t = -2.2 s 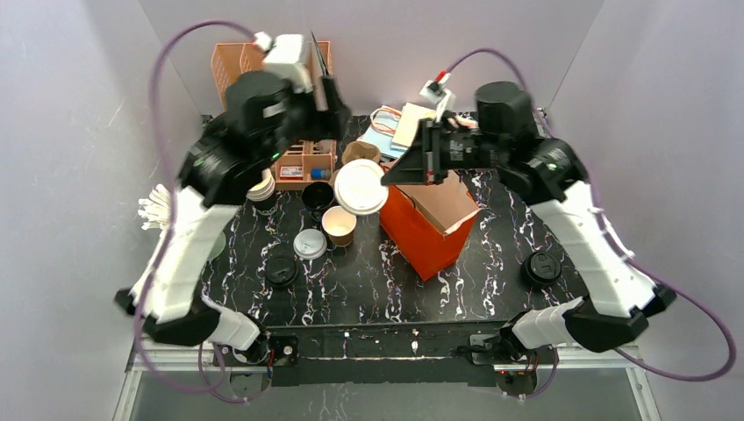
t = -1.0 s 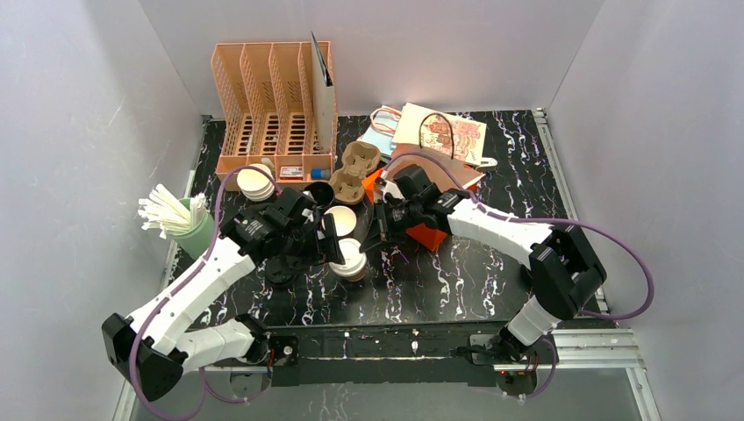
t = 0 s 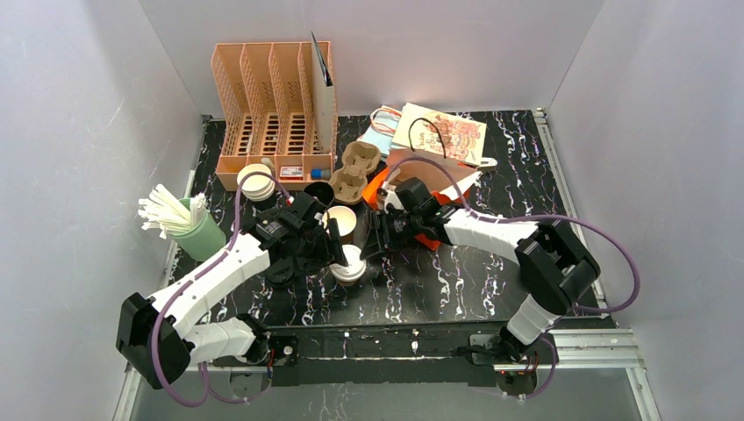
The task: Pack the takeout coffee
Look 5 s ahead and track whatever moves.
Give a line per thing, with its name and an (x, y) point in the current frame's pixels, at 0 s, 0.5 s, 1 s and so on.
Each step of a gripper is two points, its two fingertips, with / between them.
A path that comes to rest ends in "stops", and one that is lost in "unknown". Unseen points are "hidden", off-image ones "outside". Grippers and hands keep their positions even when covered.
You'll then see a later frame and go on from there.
coffee cup with white lid: (348, 265) (346, 265) (346, 266) (346, 266) (346, 266) (346, 266) (356, 250) (381, 172) (428, 127) (431, 133) (432, 149)
red paper bag: (421, 198) (435, 178) (434, 171) (434, 167) (434, 169) (434, 169) (434, 169) (433, 173) stops
left gripper: (345, 266)/(337, 241) (331, 246)/(329, 223) (311, 242)/(318, 223) (299, 240)/(312, 223) (295, 244)/(309, 229) (295, 244)/(309, 229) (302, 229)/(315, 214) (345, 207)/(356, 195) (382, 183)/(398, 170) (387, 186)/(404, 167) (378, 188)/(392, 176)
right gripper: (362, 258)/(366, 245) (357, 253)/(363, 232) (342, 265)/(360, 245) (332, 273)/(358, 255) (332, 274)/(358, 255) (332, 276)/(358, 256) (345, 264)/(371, 244) (386, 198)/(396, 160) (423, 150)/(439, 120) (425, 150)/(445, 127) (423, 164)/(447, 142)

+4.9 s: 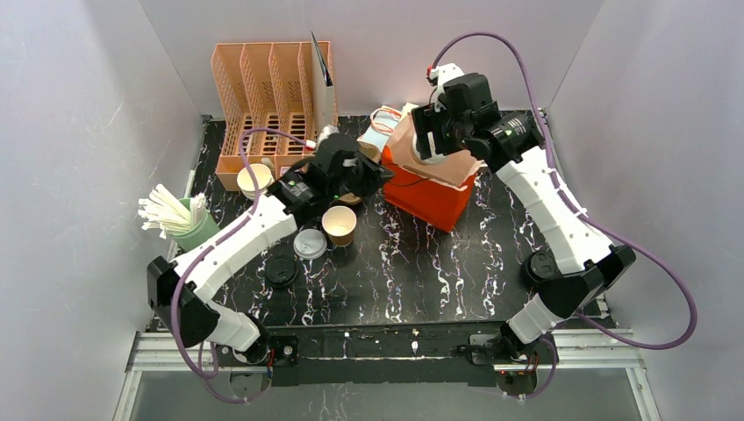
coffee cup with white lid: (432, 144) (427, 187) (424, 214) (426, 212) (427, 211) (429, 215) (434, 235) (442, 242) (444, 243) hidden hidden
red paper bag: (430, 174) (419, 198) (414, 214) (415, 216) (415, 216) (424, 223) (433, 225) (444, 234) stops
left gripper: (380, 188)/(394, 176) (362, 184)/(374, 176) (354, 165)/(368, 156) (373, 148)/(387, 142) (388, 153)/(399, 152) (397, 165)/(405, 163) (403, 176)/(410, 174) (401, 196)/(408, 193) stops
right gripper: (424, 159)/(448, 137) (416, 198)/(443, 179) (412, 219)/(440, 205) (413, 214)/(443, 203) (414, 213)/(444, 202) (417, 219)/(446, 207) (426, 244)/(451, 229) (431, 253)/(458, 239) (431, 259)/(459, 243) stops

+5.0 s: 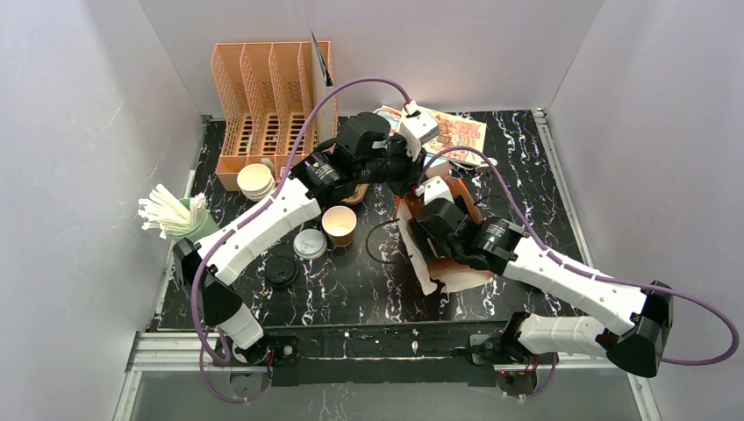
coffee cup with white lid: hidden hidden (443, 237) hidden hidden hidden hidden (434, 220) stops
red paper bag: (443, 236) (438, 230) (445, 222) (434, 211) (431, 205) (430, 200) (430, 198) (433, 202) stops
left gripper: (402, 199)/(409, 195) (403, 199)/(410, 195) (415, 175)/(424, 173) (409, 164)/(419, 163) (405, 150)/(412, 132) (402, 134)/(404, 95) (394, 127)/(395, 77) (388, 132)/(387, 83) (383, 137)/(382, 88) (354, 157)/(346, 108) (328, 190)/(318, 145)
right gripper: (430, 261)/(458, 245) (429, 258)/(457, 243) (432, 252)/(459, 239) (428, 235)/(454, 223) (426, 225)/(452, 215) (425, 218)/(451, 209) (424, 214)/(450, 206) (419, 211)/(452, 203) (415, 186)/(453, 174) (418, 154)/(458, 144) (418, 142)/(457, 135)

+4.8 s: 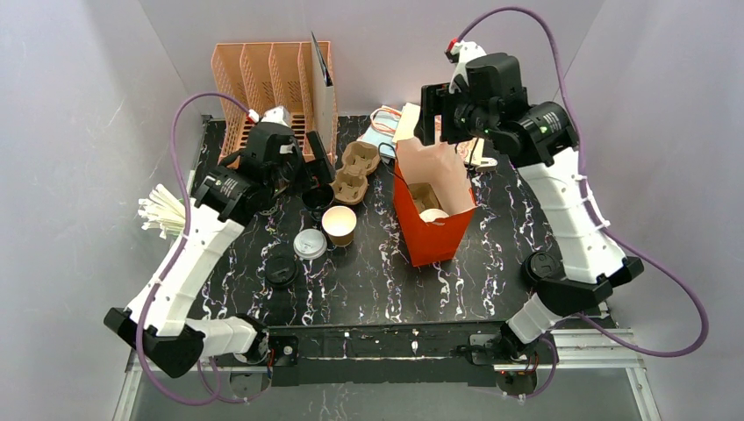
brown paper cup: (338, 226) (338, 226) (338, 226) (338, 226) (339, 227) (340, 229) (341, 231) (357, 256) (369, 268) stops
left gripper: (329, 181)/(315, 135) (324, 208)/(324, 168) (275, 209)/(292, 187) (265, 214)/(286, 192) (264, 223)/(287, 201) (264, 231)/(287, 211) (263, 240)/(288, 220) (282, 245)/(308, 228) (294, 250)/(321, 236) (280, 265)/(311, 246) (269, 277)/(303, 253)
right gripper: (425, 144)/(465, 136) (401, 136)/(440, 133) (333, 165)/(363, 158) (314, 195)/(339, 185) (326, 205)/(345, 197) (338, 215)/(351, 209) (350, 225)/(358, 220) (363, 248)/(369, 241) (366, 261)/(384, 250) (360, 253)/(389, 238) (358, 247)/(387, 229)

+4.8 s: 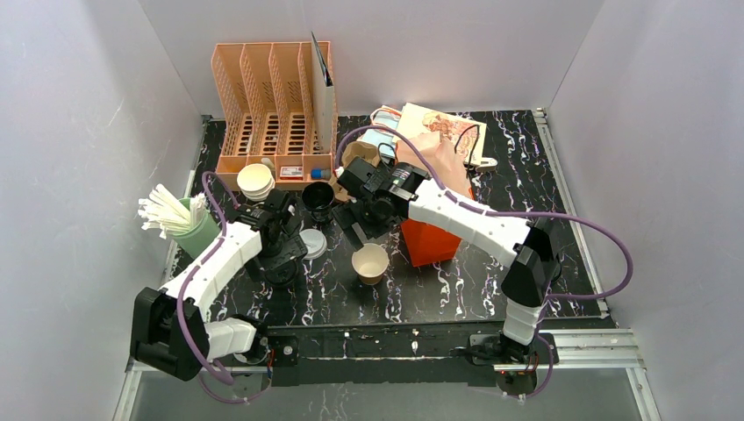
black cup lid: (280, 270) (280, 270) (280, 270) (280, 270) (280, 269) (280, 264) (287, 247) (327, 246) (367, 244) (368, 252) (367, 258)
left gripper: (270, 277)/(303, 254) (267, 278)/(302, 252) (265, 277)/(299, 256) (265, 277)/(298, 257) (266, 276)/(299, 255) (266, 271)/(297, 251) (271, 256)/(301, 236) (312, 253)/(342, 239) (353, 249)/(383, 242) (354, 253)/(385, 251) (352, 256)/(385, 258)
right gripper: (358, 248)/(387, 230) (358, 245)/(386, 227) (360, 246)/(388, 228) (366, 247)/(393, 229) (369, 249)/(395, 231) (369, 249)/(395, 231) (371, 246)/(397, 229) (385, 229)/(411, 213) (399, 212)/(426, 198) (408, 189)/(438, 179) (411, 175)/(444, 168)

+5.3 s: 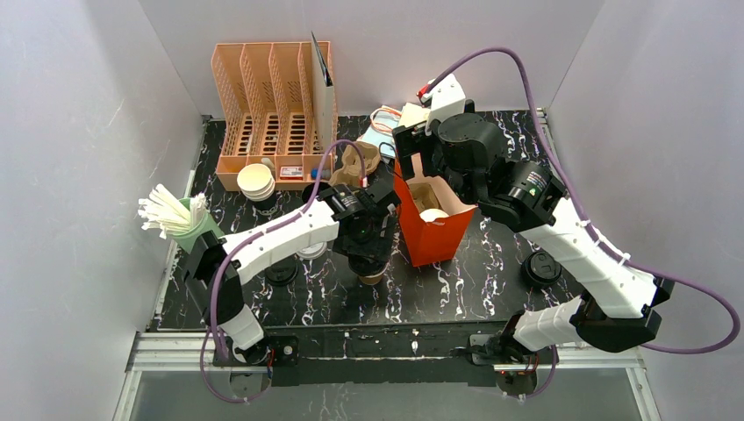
right gripper: (406, 179)/(438, 173) (406, 180)/(438, 174) (406, 180)/(438, 174) (407, 180)/(439, 174) (407, 180)/(439, 174) (407, 181)/(439, 175) (407, 182)/(439, 176) (408, 185)/(440, 179) (415, 203)/(447, 195) (432, 238)/(459, 229) (437, 273)/(459, 263)

